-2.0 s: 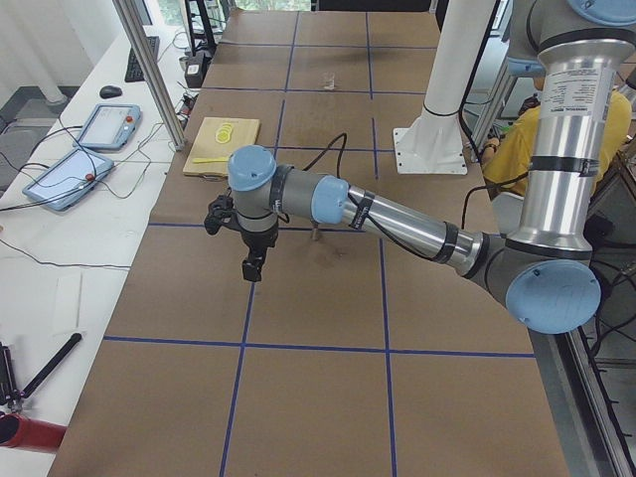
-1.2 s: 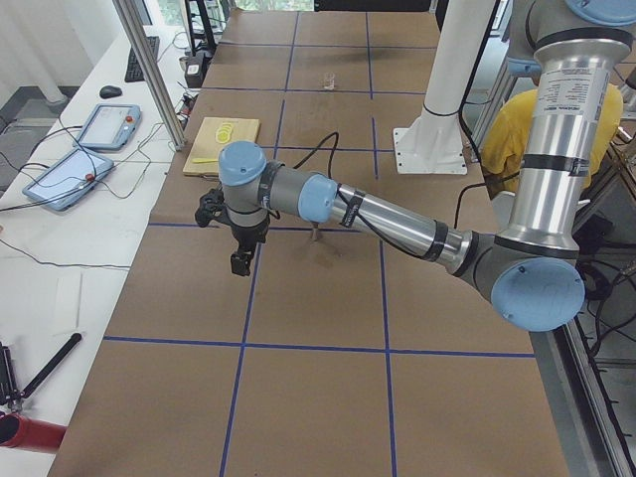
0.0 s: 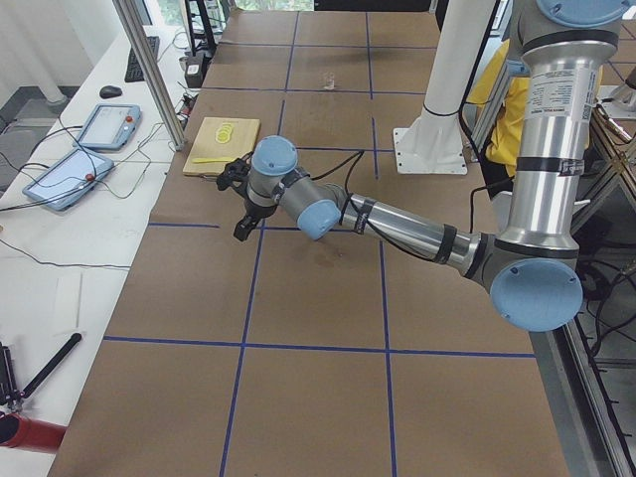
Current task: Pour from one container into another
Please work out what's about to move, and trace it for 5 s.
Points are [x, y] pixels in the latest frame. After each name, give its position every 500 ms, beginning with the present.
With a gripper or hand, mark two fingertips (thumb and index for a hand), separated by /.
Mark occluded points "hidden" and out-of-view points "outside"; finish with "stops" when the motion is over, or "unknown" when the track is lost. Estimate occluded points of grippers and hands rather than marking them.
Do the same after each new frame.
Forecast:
robot's left gripper: [244, 236]/[264, 212] [250, 218]/[265, 194] [268, 214]/[278, 191] [285, 212]/[291, 189] [297, 209]/[301, 187] [317, 219]/[320, 197] [327, 226]/[331, 205] [326, 231]/[329, 209] [325, 234]/[327, 212] [317, 238]/[319, 217] [309, 238]/[311, 218]
robot's right gripper: [318, 11]/[318, 4] [317, 11]/[317, 4] [317, 11]/[317, 4] [317, 14]/[317, 7] [319, 18]/[318, 12] [320, 21]/[319, 15] stops

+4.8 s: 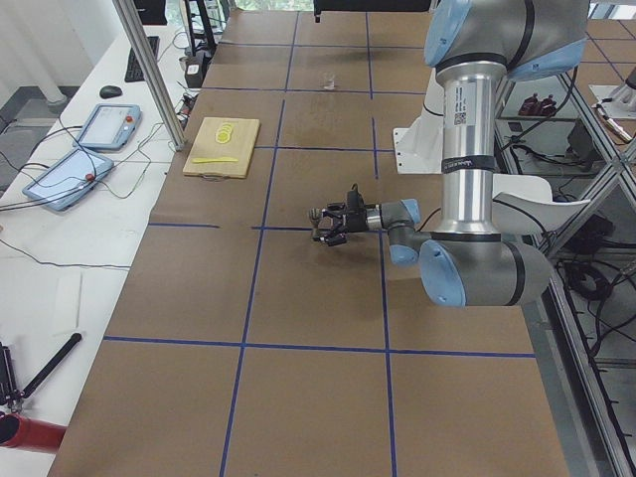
steel jigger: [315, 225] [315, 224] [315, 224] [315, 220] [312, 195] [310, 169] [309, 154] [310, 143] [310, 136] stops
human hand on the left: outside outside outside outside outside [107, 84]/[116, 87] [108, 85]/[117, 88] [109, 85]/[118, 89] [115, 72]/[124, 75] [125, 47]/[135, 49] [128, 44]/[137, 47]
robot's left gripper: [312, 238]/[314, 217] [308, 238]/[310, 219] [308, 236]/[309, 221] [307, 230]/[308, 224] [302, 216]/[303, 212] [299, 175]/[301, 171] [303, 149]/[306, 146] [303, 142]/[305, 139] stops
robot's right gripper: [319, 23]/[318, 18] [320, 23]/[318, 18] [319, 23]/[318, 18] [320, 23]/[318, 18] [319, 23]/[317, 18] [319, 24]/[315, 20] [322, 42]/[316, 36] [327, 67]/[325, 59] [342, 78]/[342, 69] [348, 81]/[347, 72] [342, 83]/[342, 73]

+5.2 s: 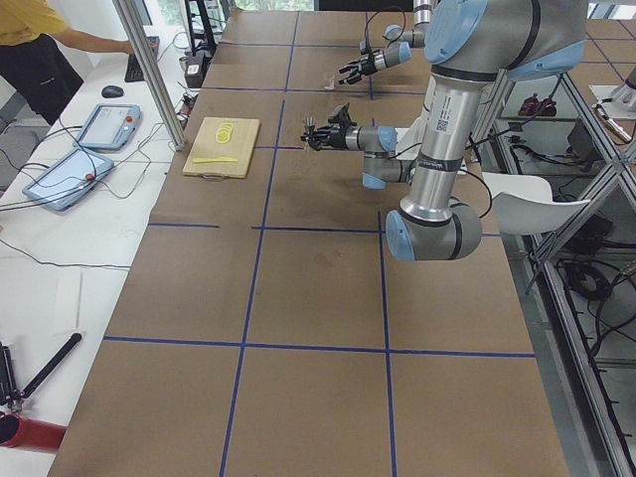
human hand on the left: [129, 44]/[137, 47] [129, 43]/[137, 46] [129, 43]/[137, 46] [128, 46]/[136, 49] [115, 75]/[125, 79] [111, 84]/[121, 88] [111, 84]/[121, 88] [113, 77]/[122, 81] [117, 61]/[126, 65] [127, 61]/[135, 66] [125, 68]/[134, 73]
robot's right gripper: [340, 82]/[340, 72] [332, 87]/[334, 76] [327, 85]/[329, 74] [327, 86]/[329, 75] [327, 87]/[329, 77] [326, 86]/[327, 80] [325, 84]/[325, 77] [322, 85]/[321, 79] [320, 89]/[318, 83] [320, 89]/[317, 80] [316, 87]/[313, 77]

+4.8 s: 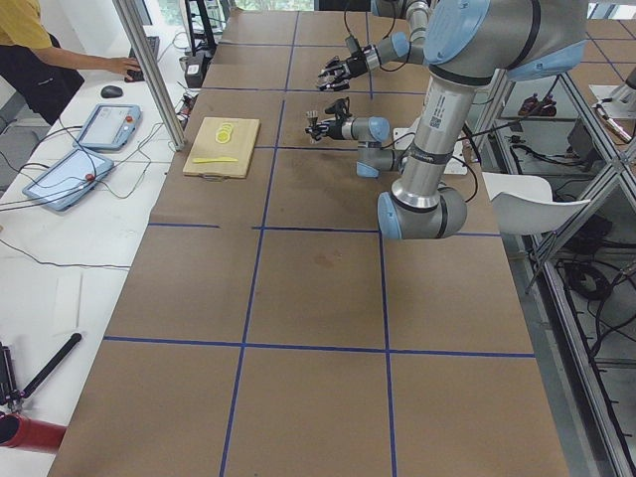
small clear glass cup: [322, 81] [317, 81] [314, 81] [313, 81] [312, 81] stops
human hand on the left: [131, 62]/[140, 67] [120, 75]/[129, 79] [107, 81]/[116, 84] [92, 66]/[99, 70] [77, 51]/[82, 55] outside outside outside outside outside outside
robot's right gripper: [319, 87]/[316, 78] [313, 86]/[310, 75] [311, 88]/[308, 77] [311, 90]/[308, 78] [310, 90]/[306, 77] [309, 89]/[305, 76] [308, 88]/[304, 75] stops

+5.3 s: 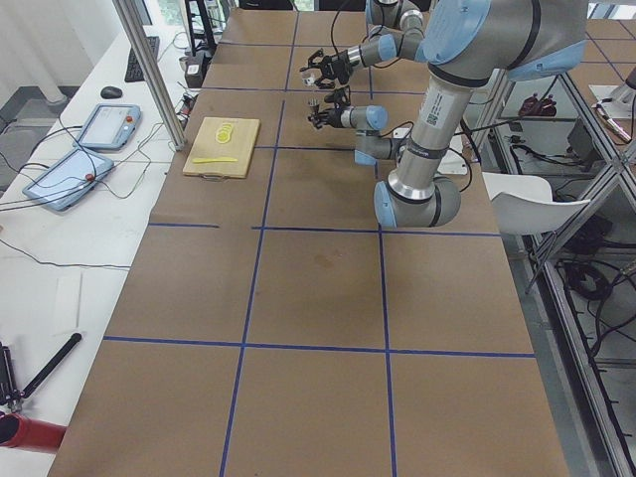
steel jigger: [314, 115] [313, 116] [311, 116] [309, 131] [307, 166] [307, 205] [307, 225] stops
robot's left gripper: [309, 120]/[313, 117] [309, 120]/[313, 117] [309, 119]/[312, 117] [302, 123]/[305, 121] [298, 161]/[301, 158] [301, 217]/[304, 213] [297, 235]/[299, 230] [295, 231]/[297, 226] [297, 234]/[299, 229] stops

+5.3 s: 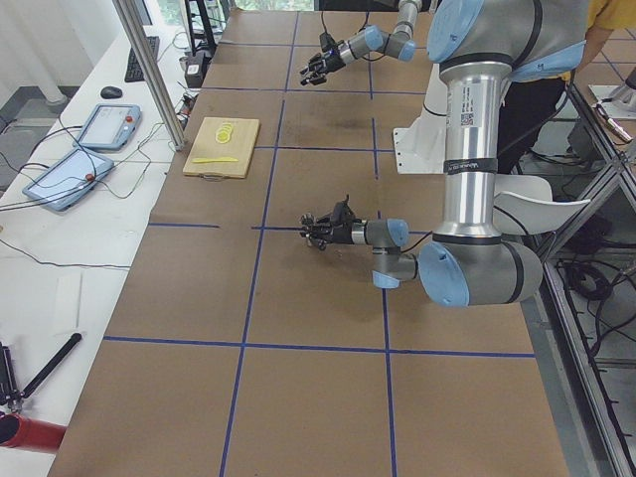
small clear glass cup: [306, 77] [306, 77] [306, 77] [306, 77] [306, 77] [306, 77] [307, 77] [311, 74] [315, 72] [318, 76] [322, 79]
robot's left gripper: [301, 234]/[303, 229] [302, 234]/[304, 229] [302, 234]/[304, 230] [303, 237]/[307, 228] [307, 243]/[317, 224] [322, 249]/[335, 231] [332, 274]/[347, 254] [310, 306]/[329, 286] [290, 316]/[310, 294] stops
robot's right gripper: [301, 82]/[301, 74] [301, 83]/[301, 74] [301, 82]/[301, 74] [301, 82]/[301, 74] [301, 82]/[301, 74] [301, 82]/[300, 74] [302, 83]/[301, 75] [306, 80]/[306, 72] [311, 77]/[311, 71] [316, 82]/[315, 76] [321, 86]/[320, 80]

